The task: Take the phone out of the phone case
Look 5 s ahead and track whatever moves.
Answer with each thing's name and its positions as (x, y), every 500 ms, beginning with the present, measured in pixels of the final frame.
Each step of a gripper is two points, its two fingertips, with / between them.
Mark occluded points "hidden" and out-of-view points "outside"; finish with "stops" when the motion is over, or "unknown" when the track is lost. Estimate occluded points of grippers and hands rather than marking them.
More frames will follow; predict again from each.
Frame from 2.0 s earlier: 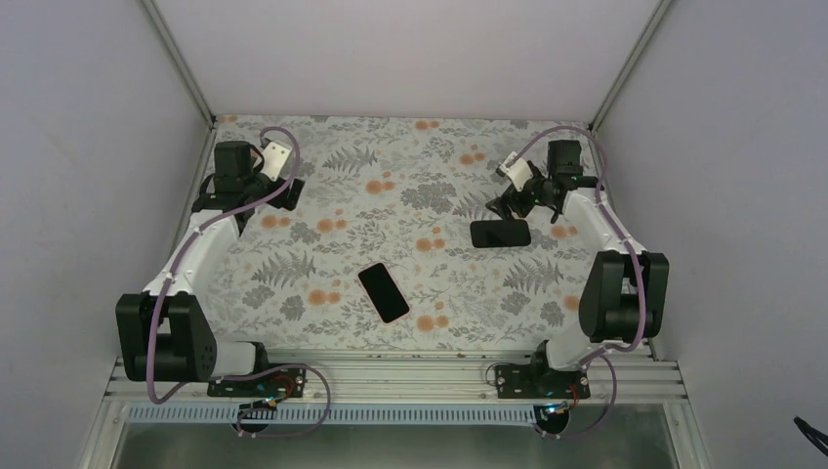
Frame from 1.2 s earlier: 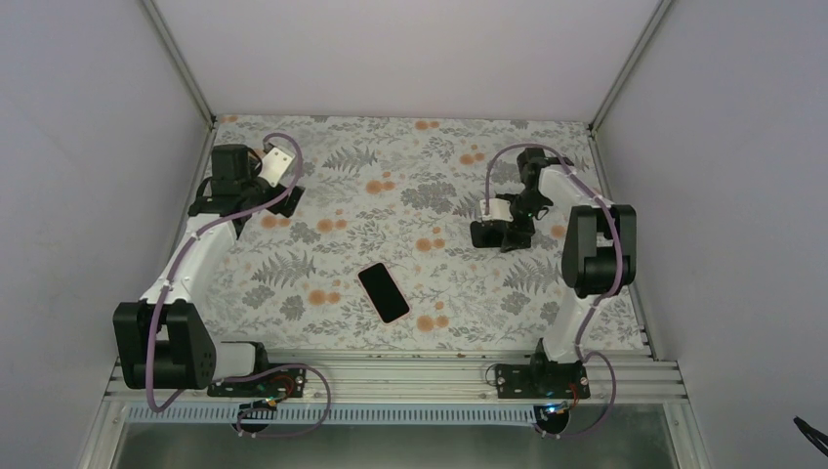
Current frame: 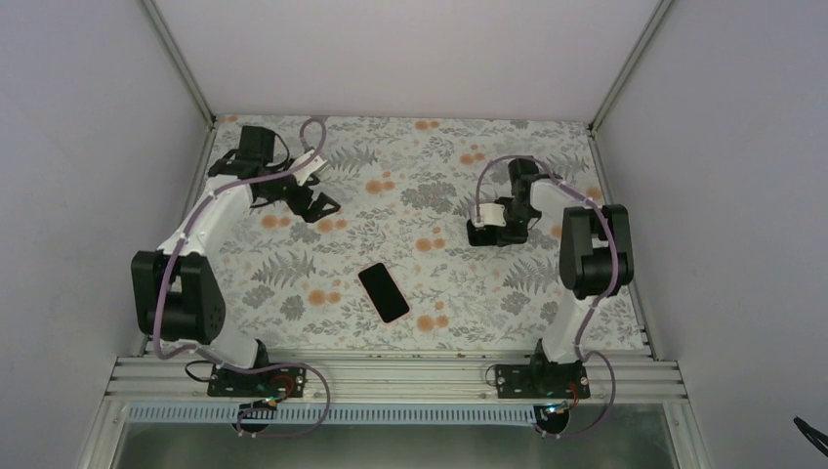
black phone: (497, 232) (434, 216) (390, 200) (385, 201) (375, 203) (373, 226) (377, 215) stops
black phone case: (497, 232) (434, 216) (390, 200) (385, 201) (375, 203) (373, 226) (377, 215) stops
robot's left gripper: (320, 182)/(339, 208) (369, 200)/(377, 216) (373, 203)/(382, 215) (373, 207)/(374, 208) (361, 206)/(362, 209) (359, 228)/(360, 231) (364, 216)/(365, 219) stops
robot's right gripper: (499, 244)/(497, 221) (435, 230)/(437, 201) (392, 215)/(394, 185) (385, 214)/(386, 184) (435, 203)/(439, 171) (422, 208)/(421, 180) (417, 211)/(416, 186) (416, 203)/(416, 182) (417, 211)/(418, 190) (417, 209)/(418, 188) (415, 203)/(416, 184)

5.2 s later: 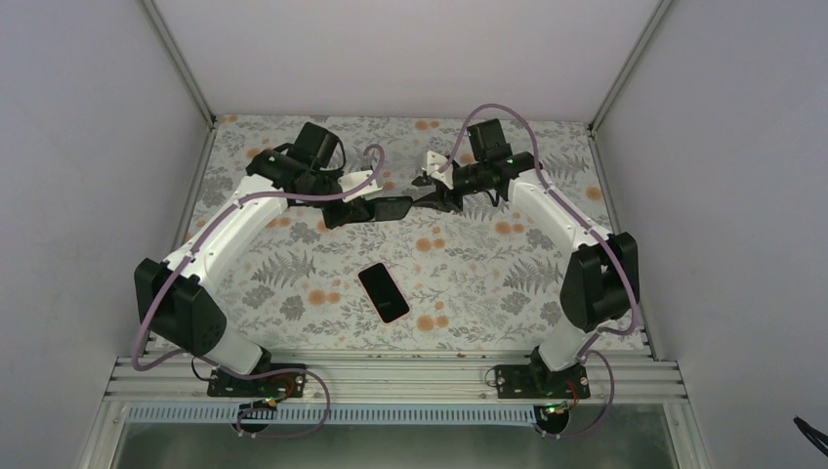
black phone: (378, 210) (375, 209) (375, 210) (375, 212) (376, 227) (378, 250) (379, 247) (381, 237) stops
black phone case: (378, 210) (375, 209) (375, 210) (375, 212) (376, 227) (378, 250) (379, 247) (381, 237) stops
robot's left gripper: (366, 212)/(367, 216) (364, 213)/(365, 216) (367, 215)/(368, 218) (367, 218)/(368, 221) (364, 218)/(365, 222) (360, 262)/(361, 265) (364, 248)/(364, 252) (368, 233)/(369, 237) stops
robot's right gripper: (414, 203)/(415, 184) (412, 201)/(413, 183) (413, 202)/(414, 185) (414, 204)/(414, 187) (411, 203)/(412, 185) (416, 171)/(419, 152) (412, 205)/(411, 184) (414, 231)/(412, 211) stops

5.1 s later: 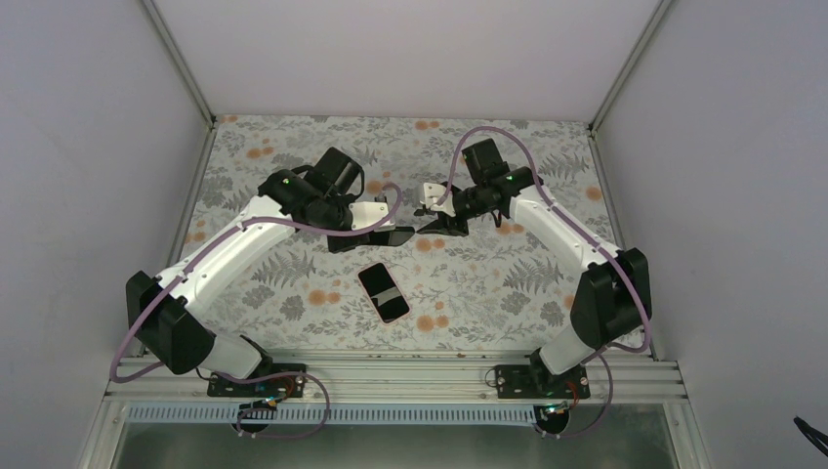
black phone: (379, 236) (380, 233) (380, 233) (379, 230) (391, 235) (400, 234) (396, 226) (392, 223) (398, 226) stops
black phone case: (379, 236) (380, 233) (380, 233) (379, 230) (391, 235) (400, 234) (396, 226) (392, 223) (398, 226) stops
robot's left gripper: (366, 235)/(367, 239) (367, 233)/(367, 236) (367, 233)/(367, 236) (366, 231)/(367, 235) (367, 229)/(368, 233) (388, 233)/(389, 237) (378, 226)/(379, 230) (378, 223)/(379, 227) (377, 224)/(377, 228) (393, 233)/(393, 236) (385, 229)/(386, 233)
robot's right gripper: (418, 232)/(416, 215) (418, 234)/(416, 217) (418, 233)/(416, 218) (416, 228)/(414, 212) (411, 215)/(410, 201) (392, 209)/(389, 194) (429, 216)/(428, 199) (428, 219)/(427, 204) (427, 218)/(427, 203) (421, 199)/(421, 184) (434, 213)/(434, 196)

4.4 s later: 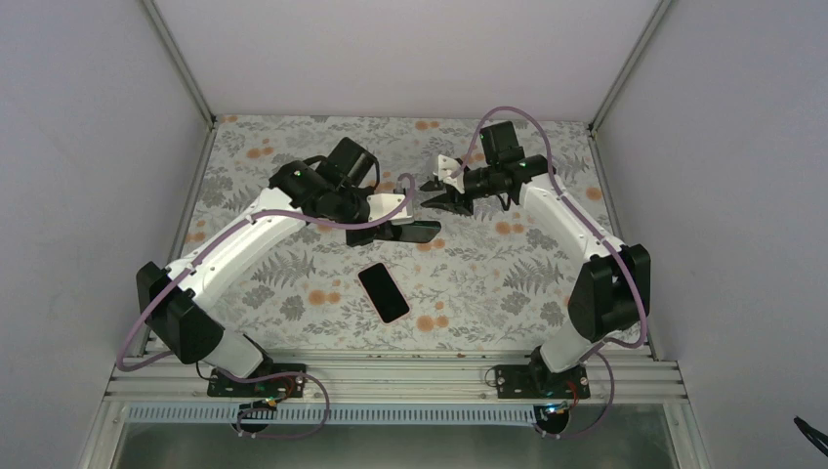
black phone: (405, 231) (401, 230) (399, 229) (399, 228) (398, 229) (396, 230) (392, 236) (400, 219) (410, 195) (423, 149) (427, 110)
black phone case: (405, 231) (401, 230) (399, 229) (399, 228) (398, 229) (396, 230) (392, 236) (400, 219) (410, 195) (423, 149) (427, 110)
robot's left gripper: (390, 230)/(390, 234) (386, 230)/(387, 234) (385, 229)/(385, 233) (385, 227)/(385, 231) (387, 229)/(388, 233) (384, 230)/(385, 234) (374, 233)/(374, 237) (374, 220)/(375, 228) (347, 133)/(367, 171) (393, 137)/(414, 180) (412, 119)/(439, 156)
robot's right gripper: (422, 204)/(422, 190) (432, 209)/(432, 192) (435, 225)/(435, 209) (435, 224)/(435, 207) (434, 220)/(434, 204) (420, 226)/(418, 210) (401, 238)/(394, 223) (397, 227)/(396, 225) (427, 204)/(428, 202) (431, 141)/(433, 140) (436, 120)/(437, 119)

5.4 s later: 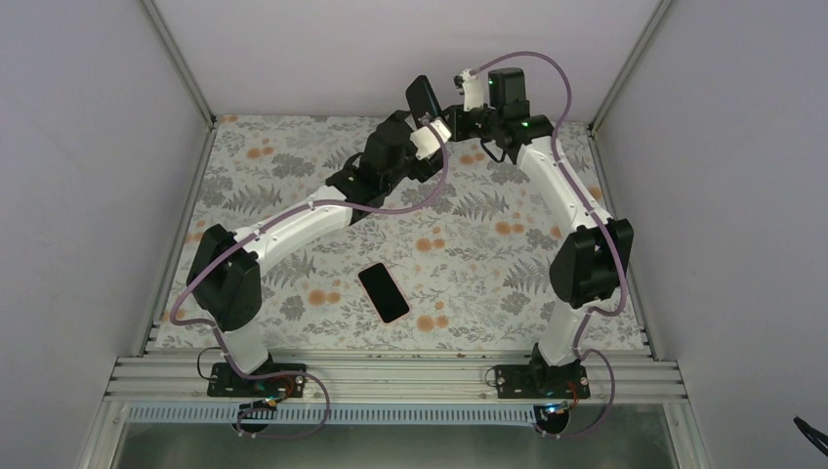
black phone: (428, 109) (431, 108) (426, 110) (424, 108) (423, 101) (422, 89) (424, 85) (422, 89) (413, 94) (378, 112) (335, 178)
black phone case: (428, 109) (431, 108) (426, 110) (424, 108) (423, 101) (422, 89) (424, 85) (422, 89) (426, 95) (448, 108) (444, 155)
robot's left gripper: (411, 114)/(441, 148) (410, 107)/(440, 139) (410, 109)/(441, 141) (407, 107)/(439, 137) (409, 111)/(436, 129) (415, 106)/(431, 115) (426, 107)/(431, 111) (424, 106)/(428, 108) (420, 117)/(423, 119) (376, 98)/(379, 99) (340, 179)/(341, 181)
robot's right gripper: (435, 119)/(437, 119) (436, 117)/(438, 117) (429, 121)/(431, 121) (430, 119)/(432, 119) (429, 114)/(431, 113) (427, 103)/(429, 102) (430, 100)/(431, 100) (428, 99)/(429, 98) (429, 110)/(431, 110) (473, 110)/(475, 109) (456, 160)/(457, 160)

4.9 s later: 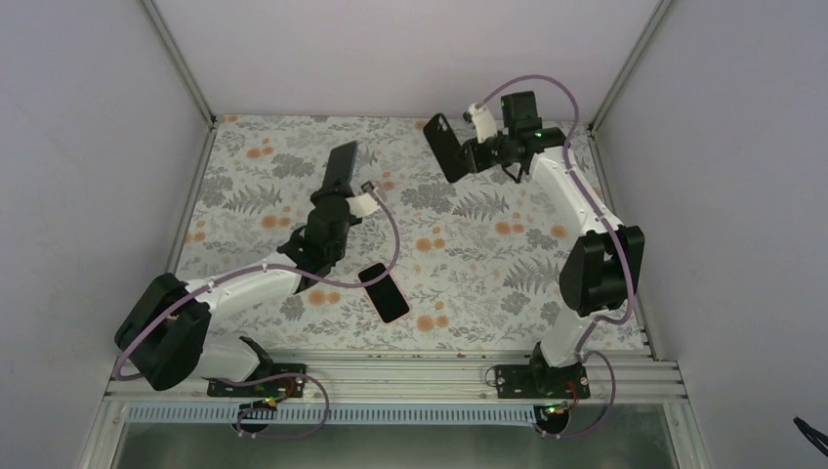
black phone: (338, 174) (317, 211) stops
black phone case: (445, 148) (436, 203) stops
phone in pink case: (383, 291) (383, 291) (383, 291) (383, 291) (383, 291) (389, 288) (393, 284) (395, 285) (396, 281) (399, 272) (399, 272)
robot's left gripper: (342, 176)/(343, 178) (323, 210)/(323, 212) (331, 217)/(335, 239) (299, 151)/(324, 188) (268, 168)/(301, 201) (254, 169)/(290, 199) (262, 170)/(296, 200) (261, 171)/(295, 200) (256, 171)/(292, 199) (262, 177)/(295, 204) (270, 184)/(301, 212)
robot's right gripper: (457, 156)/(459, 155) (446, 208)/(448, 208) (454, 206)/(478, 199) (401, 262)/(421, 234) (363, 321)/(367, 279) (383, 299)/(386, 259) (406, 285)/(418, 249) (383, 294)/(397, 259) (391, 295)/(403, 257) (402, 287)/(415, 252) (399, 293)/(406, 258)

